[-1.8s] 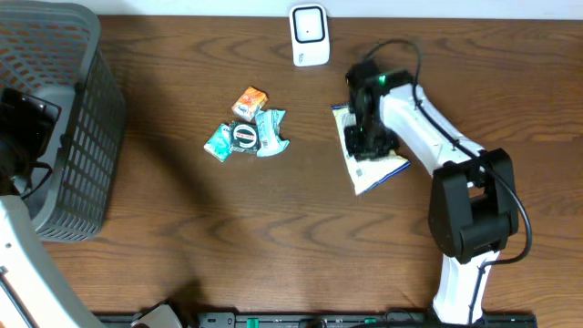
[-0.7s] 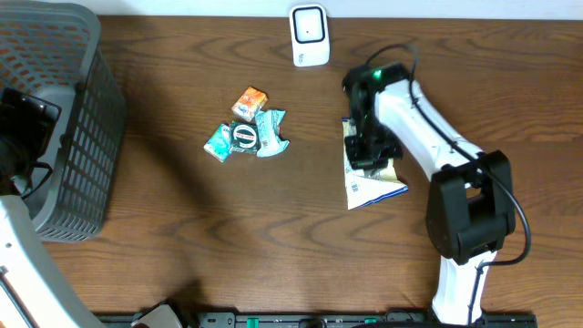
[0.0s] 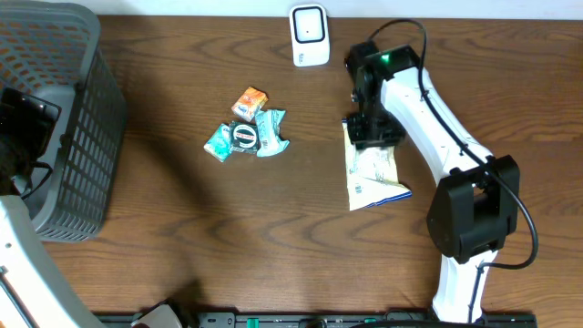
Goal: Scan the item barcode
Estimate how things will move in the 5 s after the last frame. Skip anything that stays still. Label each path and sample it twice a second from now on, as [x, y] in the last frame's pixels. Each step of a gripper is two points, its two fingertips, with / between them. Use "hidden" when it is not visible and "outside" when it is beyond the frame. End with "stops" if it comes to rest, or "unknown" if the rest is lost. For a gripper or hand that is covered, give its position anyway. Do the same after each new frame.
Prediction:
robot's right gripper: [360, 153]/[381, 151] [361, 149]/[368, 149] [360, 140]/[392, 140] [373, 137]/[408, 136] [355, 189]/[396, 186] [353, 142]/[396, 140] [360, 154]/[375, 153] [350, 172]/[391, 171] [367, 143]/[376, 143] [362, 177]/[383, 177] [354, 145]/[390, 143]

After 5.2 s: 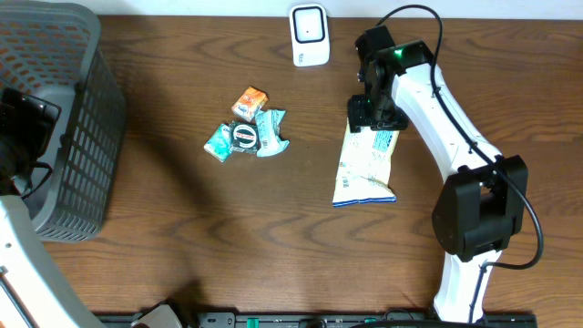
white snack bag with blue edges: [367, 161] [364, 160] [346, 155] [347, 155] [349, 154] stops
robot's right gripper: [356, 129]/[384, 128] [358, 159]/[375, 159] [339, 142]/[360, 144] [338, 160]/[365, 158] [349, 180]/[391, 177] [360, 141]/[404, 141] [385, 126]/[422, 136] [380, 126]/[418, 136] [374, 134]/[411, 143] [369, 134]/[405, 143] [362, 144]/[397, 152]

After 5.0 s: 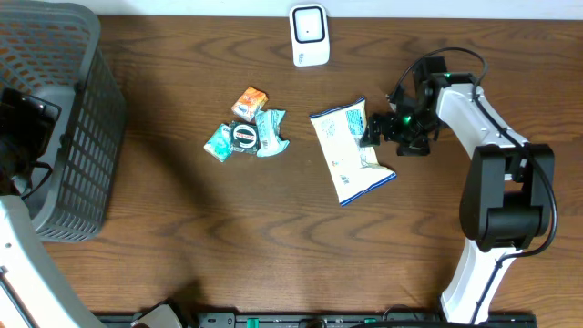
white snack bag with blue edges: [350, 151] [350, 151] [350, 151] [350, 151] [348, 153] [344, 146] [347, 111] [343, 89] [342, 77] [338, 74] [334, 70]
robot's right gripper: [362, 144]/[396, 152] [362, 144]/[396, 152] [362, 144]/[396, 152] [348, 136]/[380, 143] [342, 144]/[362, 147] [342, 145]/[342, 145] [348, 103]/[348, 103] [346, 79]/[346, 79] [348, 58]/[348, 58] [343, 59]/[343, 59] [340, 60]/[340, 60]

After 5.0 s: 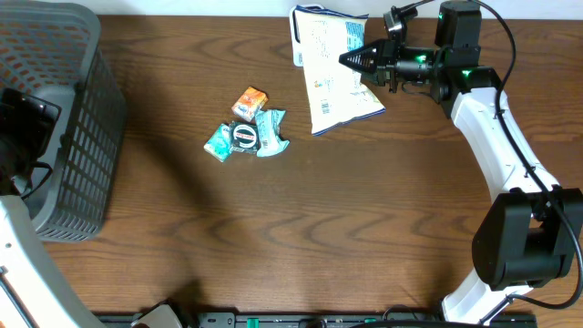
white snack bag with blue edges: [334, 70] [332, 70] [346, 115] [342, 131] [337, 147] [334, 157] [334, 157] [332, 159] [331, 157] [328, 141] [340, 155]
robot's right gripper: [340, 60]/[340, 60] [339, 60]/[339, 60] [346, 102]/[346, 102] [381, 111]/[381, 111] [336, 149]/[345, 145] [305, 148]/[342, 138] [320, 149]/[357, 143] [321, 166]/[348, 161] [336, 165]/[336, 165] [334, 146]/[334, 146] [334, 163]/[364, 158]

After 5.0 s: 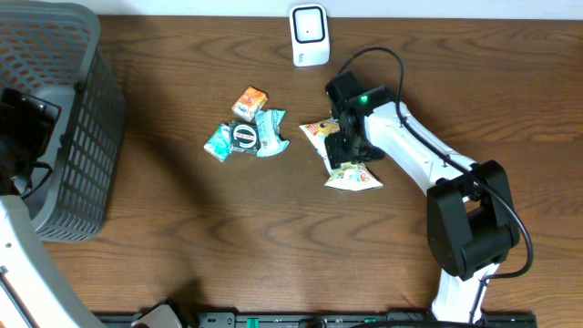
white snack bag with blue edges: [340, 155] [340, 155] [339, 155] [327, 106] [317, 11] [305, 15] [311, 13] [408, 13] hidden hidden [496, 90]
robot's right gripper: [334, 163]/[364, 158] [333, 166]/[363, 160] [346, 169]/[346, 169] [334, 109]/[335, 109] [320, 14]/[320, 14] [316, 26]/[317, 26] [320, 24]/[321, 24] [413, 22]/[413, 22] [492, 80]/[518, 81] [461, 73]/[506, 72] [352, 80]/[381, 71]

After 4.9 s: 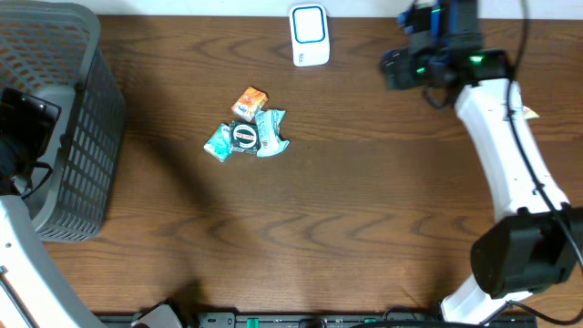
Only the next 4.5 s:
light teal wrapped packet: [271, 133] [271, 133] [271, 133] [276, 135] [288, 138] [321, 108] [340, 104] [353, 101] [355, 118] [345, 89]
robot's right gripper: [374, 70]/[404, 63] [284, 112]/[309, 101] [262, 130]/[283, 125] [266, 134]/[278, 133] [286, 137]/[286, 137] [320, 108]/[320, 108] [347, 99]/[347, 99] [354, 101]/[354, 101] [355, 117]/[355, 117] [346, 91]/[346, 91]

